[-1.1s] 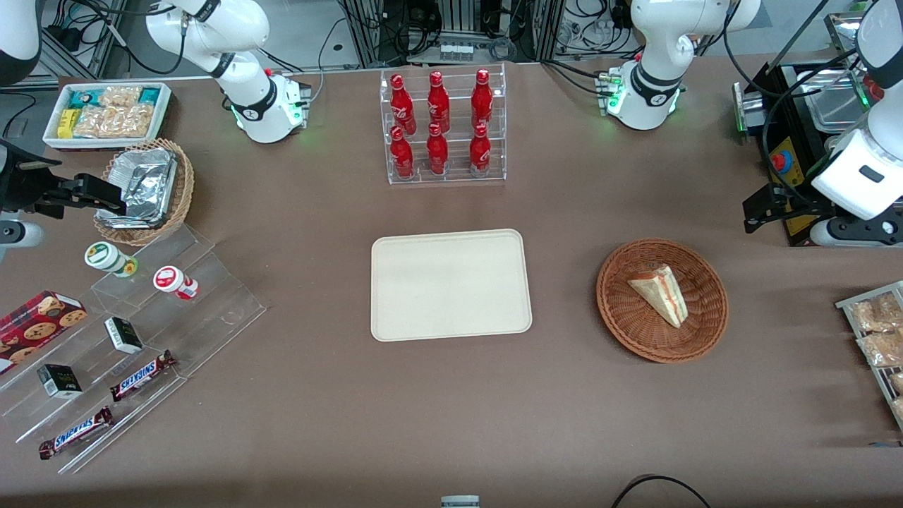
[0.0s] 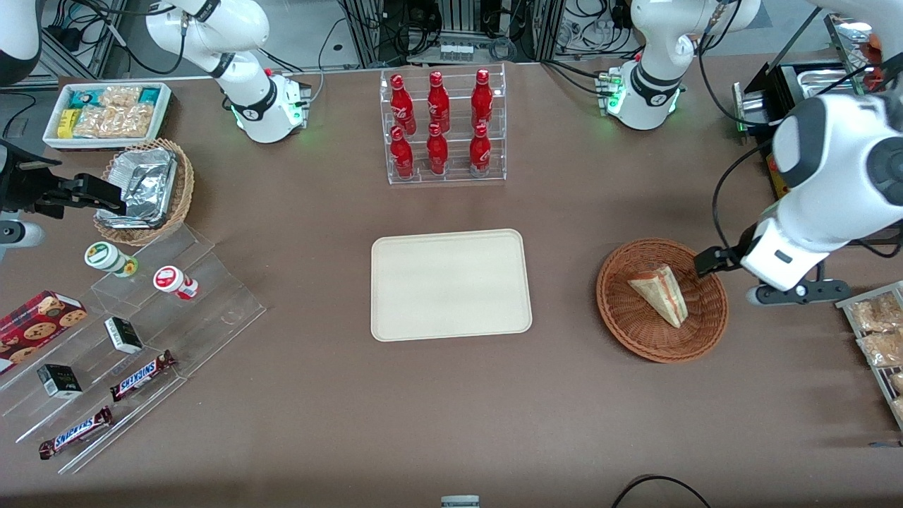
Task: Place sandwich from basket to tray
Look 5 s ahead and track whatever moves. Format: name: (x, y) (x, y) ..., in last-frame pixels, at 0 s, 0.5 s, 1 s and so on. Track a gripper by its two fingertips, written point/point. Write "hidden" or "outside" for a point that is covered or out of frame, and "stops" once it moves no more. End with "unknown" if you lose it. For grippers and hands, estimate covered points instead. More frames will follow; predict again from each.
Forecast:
triangular sandwich: (660, 295) (660, 295) (660, 295) (660, 295) (660, 295) (660, 297) (640, 295) (596, 288) (552, 281) (486, 277) (462, 277)
gripper: (700, 273)/(749, 269) (667, 285)/(707, 273) (659, 281)/(696, 268) (653, 282)/(689, 269) (647, 286)/(681, 273) (647, 287)/(673, 277) (654, 283)/(665, 279) (635, 262)/(643, 260) (556, 253)/(564, 253) (482, 257)/(489, 257) (458, 259)/(464, 260)

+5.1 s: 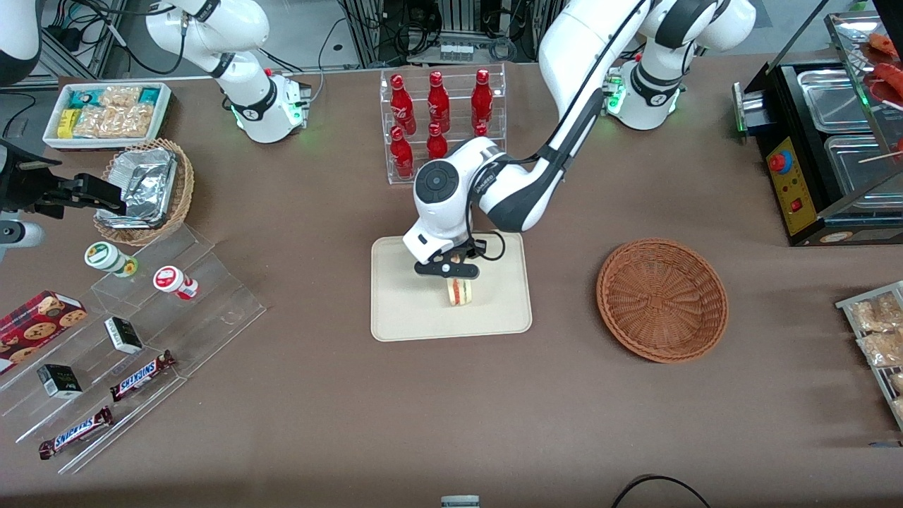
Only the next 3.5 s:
gripper: (457, 259)/(463, 260) (452, 259)/(458, 260) (445, 262)/(456, 263) (429, 264)/(466, 264) (450, 256)/(492, 250) (549, 229)/(599, 224) (665, 212)/(722, 212) (743, 188)/(803, 194)

